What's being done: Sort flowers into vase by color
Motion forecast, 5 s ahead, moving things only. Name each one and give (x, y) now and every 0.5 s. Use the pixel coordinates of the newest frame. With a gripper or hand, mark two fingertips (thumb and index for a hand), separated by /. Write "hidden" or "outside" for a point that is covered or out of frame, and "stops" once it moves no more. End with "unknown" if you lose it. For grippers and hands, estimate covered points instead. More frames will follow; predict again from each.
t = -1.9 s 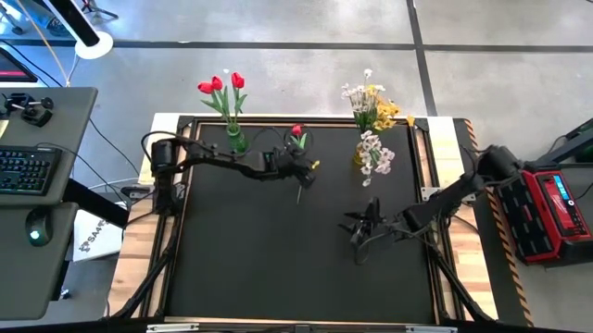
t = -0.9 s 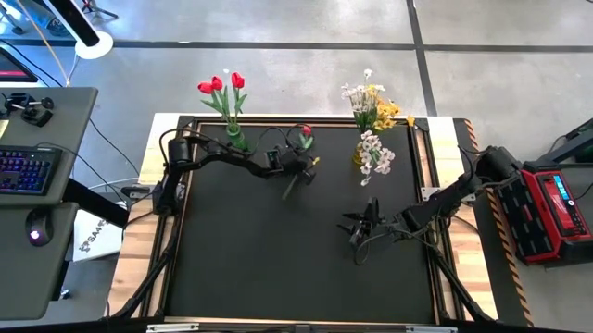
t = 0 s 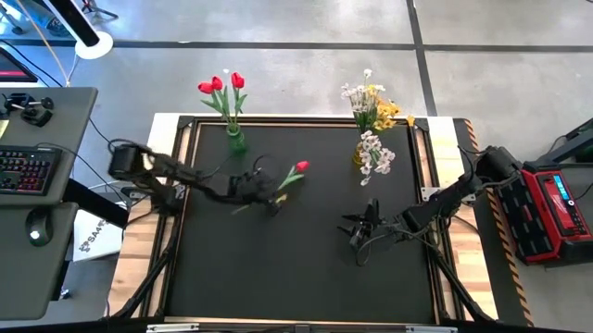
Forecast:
red tulip: (275, 188) (260, 197) (259, 198) (260, 198) (262, 184) (247, 150) (225, 120) (225, 110) (224, 102) (225, 99) (229, 103)
left gripper: (276, 192)/(273, 189) (263, 200)/(256, 191) (267, 198)/(261, 191) (271, 195)/(268, 191) (270, 184)/(268, 180) (251, 151)/(249, 148) (230, 120)/(227, 117) (229, 109)/(226, 107) (228, 101)/(225, 100) stops

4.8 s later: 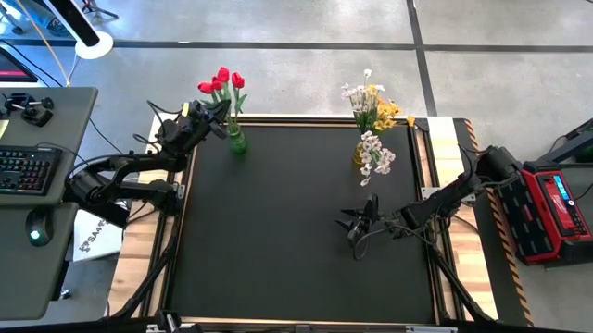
red tulip: (228, 101) (233, 107) (237, 113) stops
left gripper: (231, 101)/(228, 99) (232, 105)/(228, 101) (232, 108)/(227, 102) (238, 119)/(233, 112) (248, 150)/(247, 145) (231, 164)/(230, 161) (215, 168)/(214, 166) (216, 172)/(216, 170) (226, 185)/(226, 183) (224, 188)/(224, 186) (228, 190)/(228, 188)
right gripper: (335, 220)/(340, 210) (335, 220)/(340, 210) (335, 220)/(340, 210) (335, 220)/(340, 210) (342, 222)/(343, 212) (362, 204)/(362, 199) (373, 187)/(374, 184) (375, 171)/(375, 169) (372, 174)/(373, 171) stops

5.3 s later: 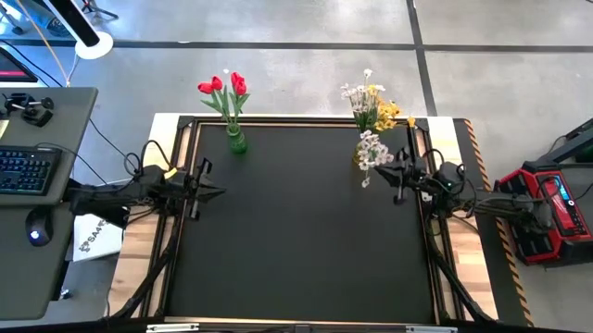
right gripper: (373, 167)/(374, 165) (367, 198)/(367, 195) (372, 205)/(372, 203) (375, 209)/(375, 207) (377, 213)/(377, 210) (377, 213)/(377, 210) (377, 213)/(377, 210) (377, 212)/(377, 209) (376, 208)/(376, 205) (372, 201)/(372, 198) (372, 202)/(372, 200)

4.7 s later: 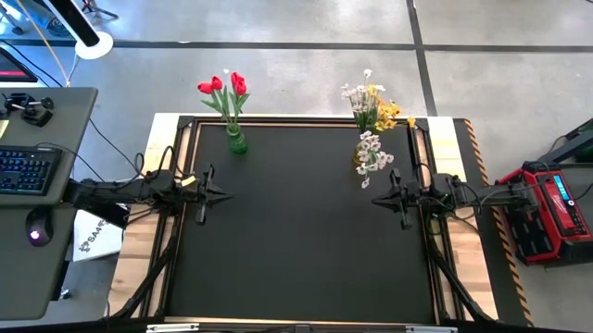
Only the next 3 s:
human hand: outside outside outside outside (23, 311)/(13, 302) (41, 245)/(29, 224) (45, 238)/(32, 214)

